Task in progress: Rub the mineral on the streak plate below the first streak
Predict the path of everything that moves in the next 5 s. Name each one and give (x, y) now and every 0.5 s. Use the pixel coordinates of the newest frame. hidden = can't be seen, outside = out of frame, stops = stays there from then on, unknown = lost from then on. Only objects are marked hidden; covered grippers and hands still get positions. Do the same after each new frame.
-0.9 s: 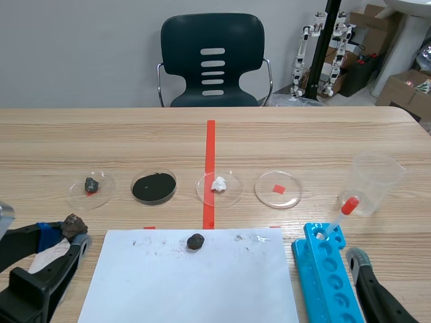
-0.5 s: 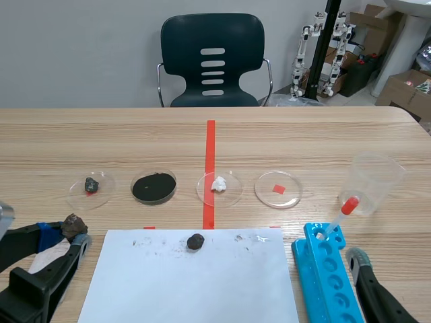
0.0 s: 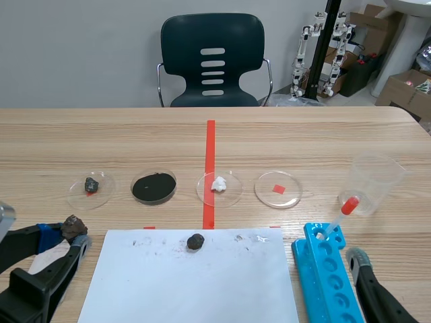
robot's left gripper: (69, 238) (61, 251) (55, 235) (56, 259) (49, 281) (24, 278) (33, 283) (66, 270) (39, 276) (40, 277) (61, 273)

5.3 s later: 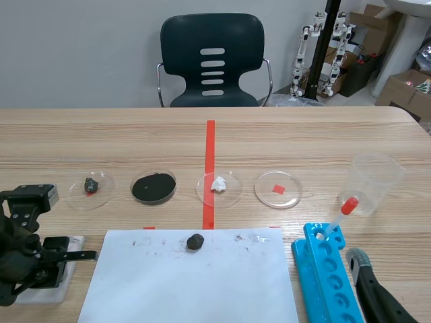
robot's left gripper: (46, 277) (23, 284) (49, 277) (71, 270) (50, 192) (65, 176) (76, 193) (76, 189) stops

